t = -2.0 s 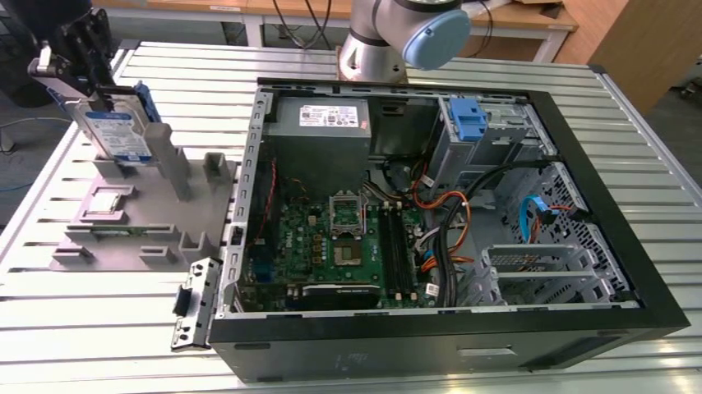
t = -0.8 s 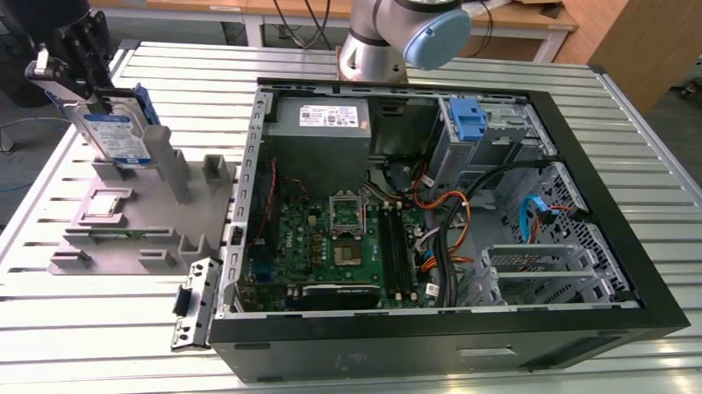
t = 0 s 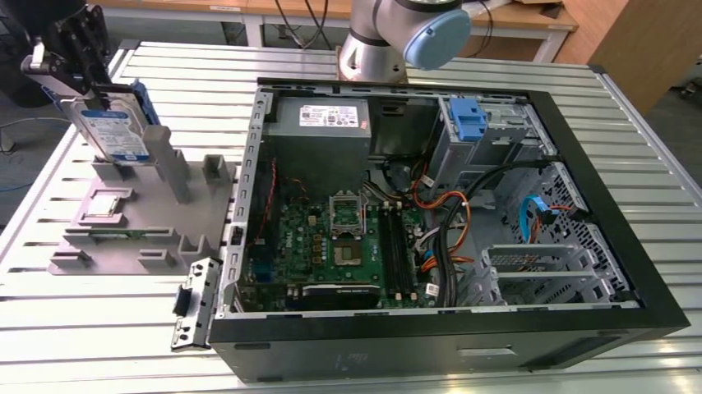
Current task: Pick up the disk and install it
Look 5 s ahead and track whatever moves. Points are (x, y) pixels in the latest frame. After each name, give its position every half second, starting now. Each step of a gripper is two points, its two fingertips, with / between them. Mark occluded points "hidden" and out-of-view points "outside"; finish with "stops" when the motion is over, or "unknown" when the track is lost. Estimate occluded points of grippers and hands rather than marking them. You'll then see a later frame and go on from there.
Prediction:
hard disk in blue caddy: (116, 127) (116, 126) (116, 125) (114, 123) (109, 115) (104, 104) (97, 92) (90, 79) (84, 68) (79, 58) (77, 56)
gripper: (107, 95)/(100, 108) (107, 95)/(100, 108) (107, 95)/(100, 108) (106, 93)/(98, 106) (101, 84)/(93, 97) (93, 71)/(85, 83) (85, 55)/(76, 68) (77, 40)/(67, 53) (70, 27)/(60, 39) (62, 12)/(51, 25) (60, 9)/(49, 22)

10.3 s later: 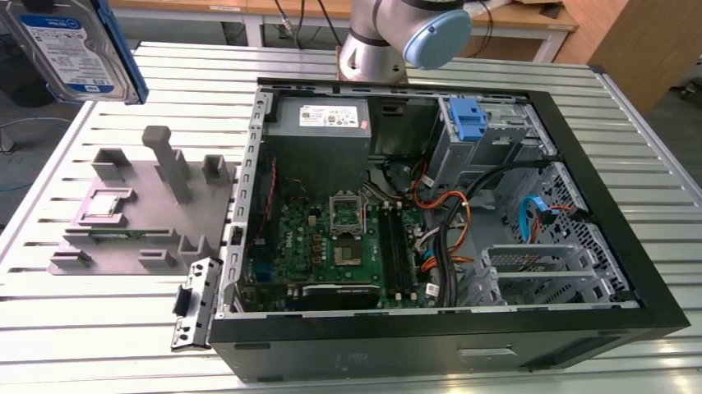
hard disk in blue caddy: (73, 47) (72, 45) (71, 42) (70, 39) (68, 35) (66, 30) (65, 26) (64, 23) stops
gripper: outside/(43, 12) outside/(41, 8) outside/(41, 8) outside/(37, 1) outside outside outside outside stops

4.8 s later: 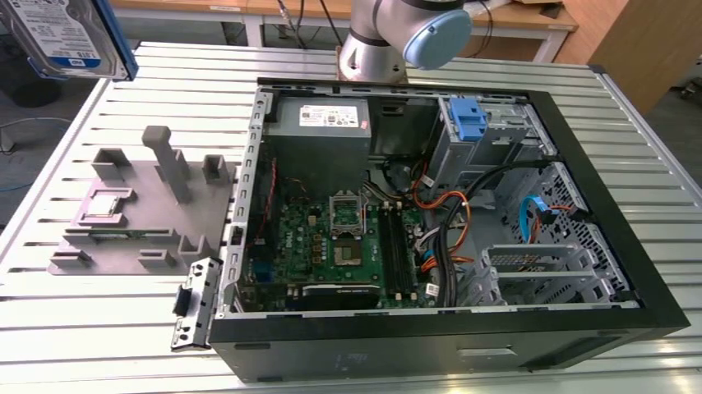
hard disk in blue caddy: (63, 21) (62, 20) (61, 20) (62, 19) (63, 19) (67, 18) (71, 18) (75, 17) (79, 17) (83, 17) (87, 17)

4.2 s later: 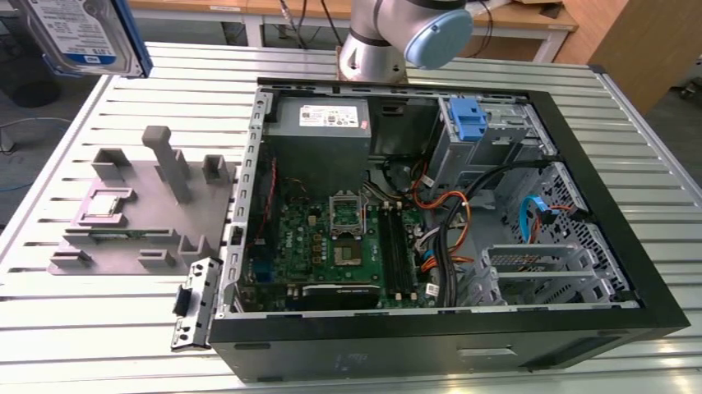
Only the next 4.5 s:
hard disk in blue caddy: (80, 16) (84, 17) (89, 17) (94, 17) (102, 18) (111, 19) (121, 19) (130, 19) (139, 20) (147, 21)

